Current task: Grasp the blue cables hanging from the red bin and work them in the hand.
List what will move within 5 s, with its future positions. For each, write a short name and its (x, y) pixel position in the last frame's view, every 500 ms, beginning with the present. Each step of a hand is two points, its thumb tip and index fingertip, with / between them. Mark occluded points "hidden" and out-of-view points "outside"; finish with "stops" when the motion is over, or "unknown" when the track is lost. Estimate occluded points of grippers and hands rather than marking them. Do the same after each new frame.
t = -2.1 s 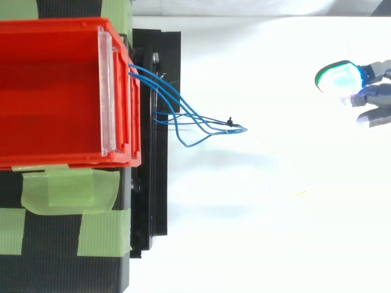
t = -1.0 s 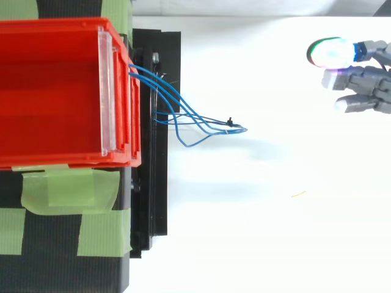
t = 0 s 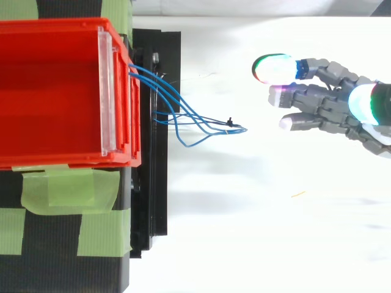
blue cable bundle: (191, 115) (189, 116) (187, 117) (184, 121) (180, 136) (181, 148) (184, 153) (188, 148) (200, 128) (195, 134) (175, 145)
five-fingered robot hand: (351, 103)/(255, 68) (324, 105)/(238, 76) (298, 107)/(220, 83) (271, 111)/(200, 93) (245, 122)/(174, 110) (241, 136)/(170, 127) (245, 137)/(174, 125) (260, 137)/(185, 121) (288, 129)/(200, 105) (334, 121)/(227, 85) (371, 127)/(258, 76)

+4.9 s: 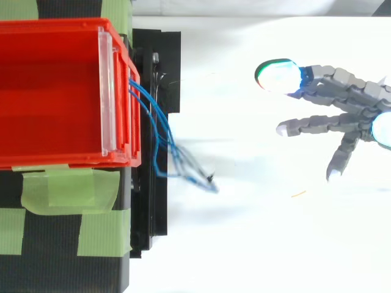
blue cable bundle: (173, 148) (180, 136) (175, 145) (175, 142) (174, 145) (175, 161) (189, 170) (211, 171) (226, 165) (230, 155) (233, 149)
five-fingered robot hand: (372, 129)/(258, 76) (369, 121)/(258, 76) (293, 136)/(200, 98) (256, 156)/(168, 111) (243, 172)/(159, 126) (230, 181)/(152, 143) (240, 196)/(161, 154) (264, 198)/(182, 147) (281, 192)/(200, 148) (283, 177)/(207, 152) (278, 170)/(216, 163)

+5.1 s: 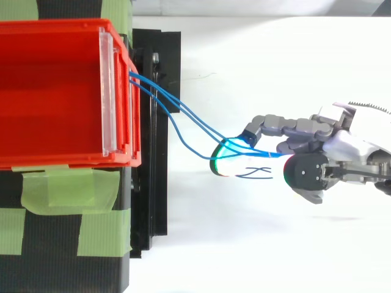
blue cable bundle: (233, 148) (237, 145) (238, 139) (239, 129) (237, 124) (234, 123) (231, 122) (229, 119) stops
five-fingered robot hand: (275, 171)/(219, 167) (282, 162)/(233, 169) (283, 145)/(250, 172) (282, 128)/(253, 157) (278, 122)/(251, 151) (274, 125)/(248, 150) (269, 128)/(244, 150) (264, 120)/(238, 143) (258, 110)/(232, 134) (247, 113)/(230, 140) (245, 119)/(233, 145)

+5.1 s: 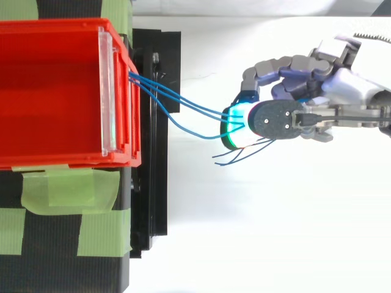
blue cable bundle: (227, 118) (231, 113) (234, 108) (234, 105) (233, 101) (233, 99) (234, 101) (236, 100) (236, 89) (237, 78) (237, 72)
five-fingered robot hand: (246, 120)/(233, 145) (246, 111)/(235, 135) (247, 104)/(235, 126) (247, 103)/(229, 120) (246, 103)/(223, 113) (248, 103)/(221, 110) (254, 107)/(230, 120) (258, 105)/(237, 125) (253, 81)/(234, 108) (247, 56)/(231, 91) (245, 47)/(228, 82)

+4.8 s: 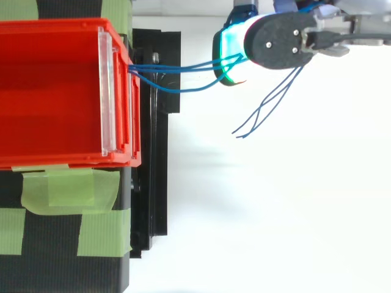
blue cable bundle: (237, 71) (236, 73) (234, 75) (233, 75) (231, 71) (230, 67) (231, 65) (231, 71) (232, 81) (233, 92) (236, 98)
five-fingered robot hand: (243, 42)/(230, 81) (247, 55)/(226, 84) (251, 69)/(221, 88) (251, 79)/(217, 89) (237, 70)/(210, 79) (225, 63)/(204, 71) (225, 61)/(197, 68) (226, 68)/(195, 73) (229, 82)/(195, 83) (232, 95)/(195, 93) (235, 95)/(201, 100)

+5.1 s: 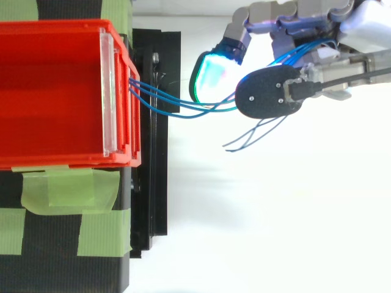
blue cable bundle: (237, 99) (238, 102) (240, 104) (242, 107) (244, 111) (246, 112) (247, 102) (247, 83) (245, 74) (245, 73) (243, 68)
five-fingered robot hand: (236, 95)/(202, 101) (238, 99)/(205, 107) (245, 99)/(206, 107) (250, 107)/(214, 115) (254, 118)/(224, 126) (258, 128)/(230, 132) (269, 123)/(232, 122) (270, 93)/(234, 99) (252, 76)/(231, 87) (252, 75)/(229, 85) (247, 71)/(222, 79)

